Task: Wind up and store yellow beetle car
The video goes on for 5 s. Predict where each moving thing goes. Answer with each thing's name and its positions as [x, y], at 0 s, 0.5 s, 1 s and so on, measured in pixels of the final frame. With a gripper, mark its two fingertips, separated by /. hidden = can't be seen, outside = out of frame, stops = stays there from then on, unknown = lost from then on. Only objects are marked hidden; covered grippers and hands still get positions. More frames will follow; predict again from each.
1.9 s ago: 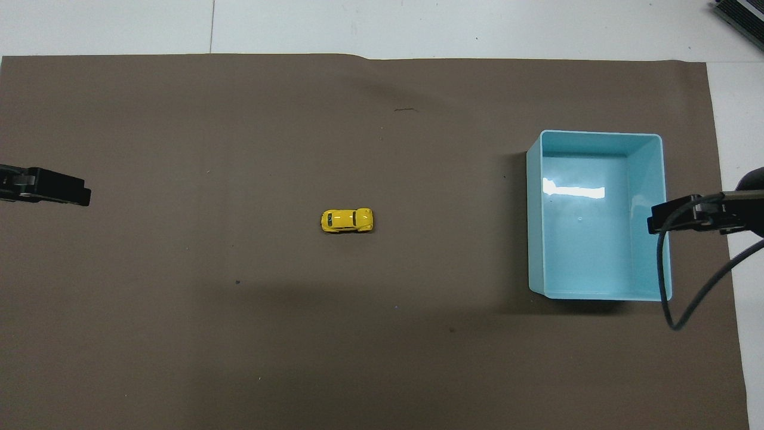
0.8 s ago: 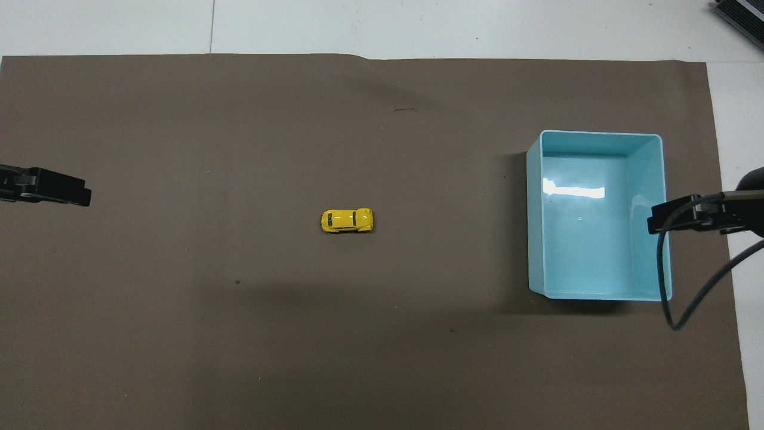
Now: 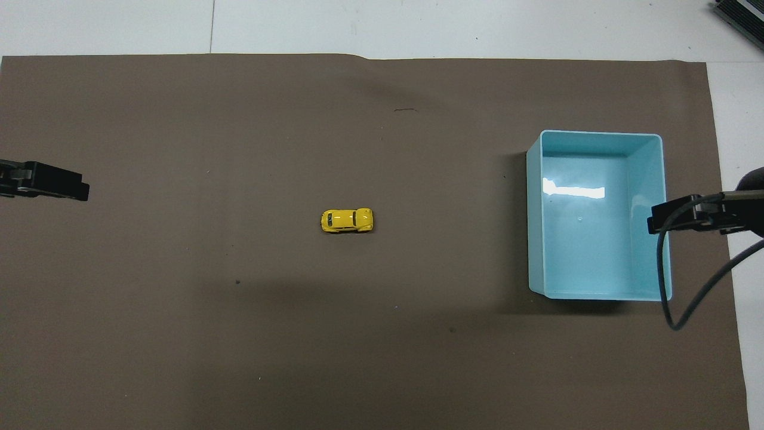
robot's left gripper: [80, 191]/[11, 189] [77, 188]/[7, 192] [87, 179]/[21, 204] [132, 166]/[82, 211] [149, 160]/[108, 212] [153, 146]/[129, 206] [166, 138]/[157, 199] [230, 151]/[226, 206] [294, 158]/[296, 206] [328, 184]/[333, 226] [342, 198]/[347, 238]

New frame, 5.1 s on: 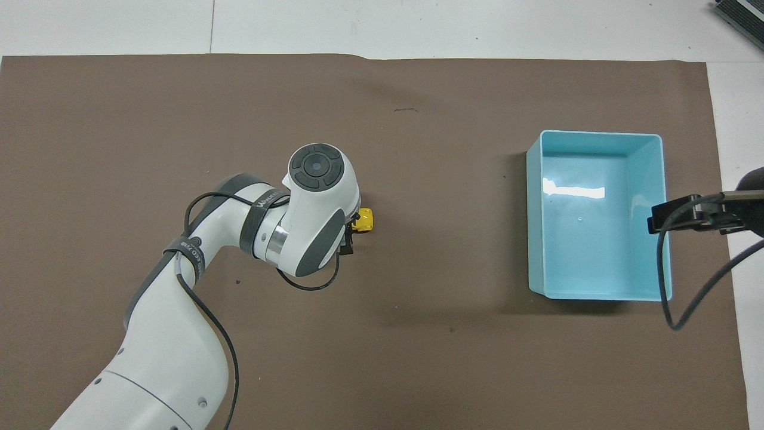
yellow beetle toy car: [347, 220] [347, 220] [347, 220] [347, 220] [336, 214] [321, 211] [288, 211] [278, 211] [275, 210] [288, 210] [402, 205]
robot's left gripper: [342, 200]/[347, 240] [341, 201]/[346, 241] [342, 204]/[346, 237] [343, 211]/[345, 230] [331, 205]/[334, 224] [319, 202]/[320, 220] [284, 200]/[284, 219] [273, 200]/[273, 219] [269, 199]/[270, 218] [257, 187]/[259, 220] [231, 166]/[236, 210]

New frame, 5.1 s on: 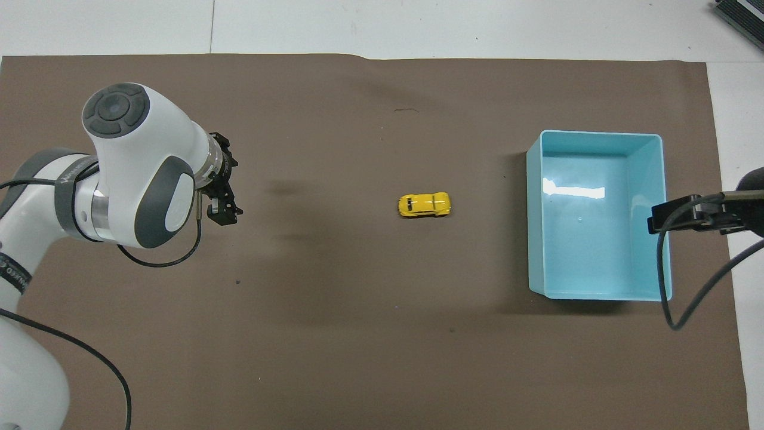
yellow beetle toy car: [424, 204] [492, 200] [501, 198] stops
robot's left gripper: [232, 166]/[236, 210] [232, 166]/[236, 210] [230, 159]/[236, 204] [195, 132]/[205, 182] [161, 116]/[168, 172] [136, 97]/[132, 158] [117, 91]/[98, 152] [125, 122]/[77, 166] [113, 160]/[48, 173] [109, 177]/[44, 181] [113, 198]/[49, 201]
robot's right gripper: [720, 226]/[653, 226] [720, 226]/[653, 226] [720, 226]/[653, 226] [720, 226]/[653, 226] [720, 227]/[653, 225] [698, 237]/[632, 221] [655, 244]/[595, 214] [625, 237]/[576, 196] [598, 238]/[569, 185] [533, 233]/[523, 181] [512, 231]/[509, 184]

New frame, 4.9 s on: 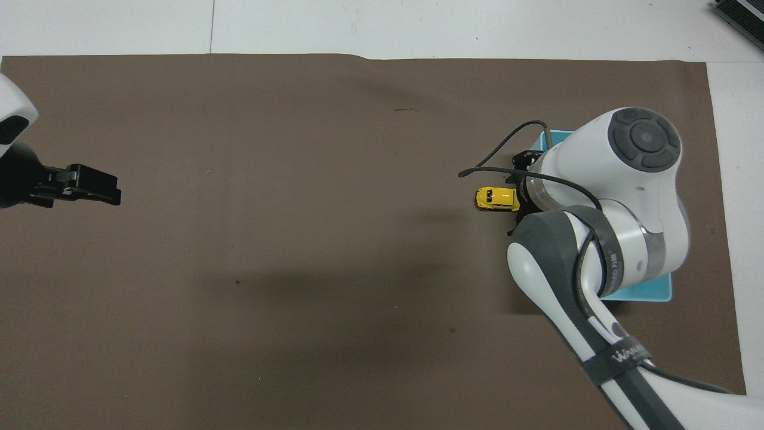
yellow beetle toy car: [501, 198] [501, 198] [501, 198] [501, 199] [501, 203] [493, 200] [487, 194] [495, 200] [510, 209] [559, 207] [598, 211]
robot's left gripper: [114, 196]/[49, 199] [114, 196]/[49, 199] [100, 180]/[33, 179] [100, 182]/[34, 180] [102, 196]/[36, 195] [101, 199]/[35, 197] [96, 198]/[29, 196] stops
robot's right gripper: [513, 232]/[510, 184] [509, 224]/[507, 180] [503, 221]/[500, 179] [499, 222]/[497, 182] [504, 216]/[503, 192] [495, 212]/[493, 192] [488, 203]/[486, 182] [500, 209]/[492, 186] [522, 216]/[507, 196] [569, 210]/[550, 195] [605, 212]/[583, 203]

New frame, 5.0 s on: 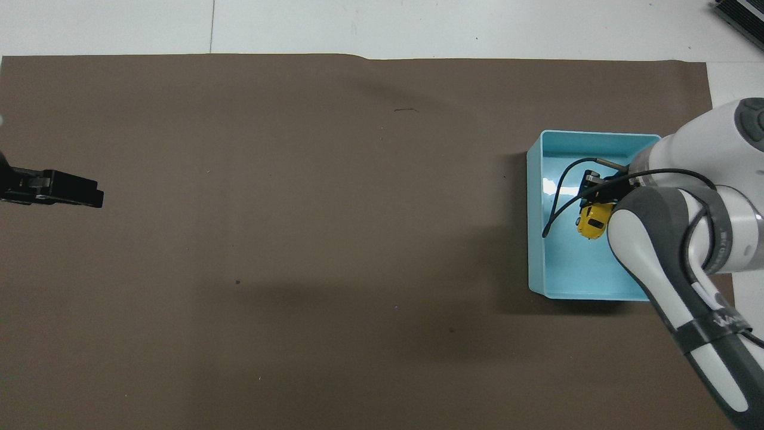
yellow beetle toy car: [599, 211] [616, 220] [598, 227] [585, 230] stops
robot's right gripper: [607, 212]/[584, 203] [623, 217]/[600, 213] [606, 227]/[585, 224] [589, 229]/[569, 227] [592, 230]/[565, 226] [607, 224]/[565, 219] [631, 214]/[585, 208] [659, 212]/[606, 207] [688, 215]/[628, 209] [710, 221]/[646, 214] [714, 220]/[649, 212]

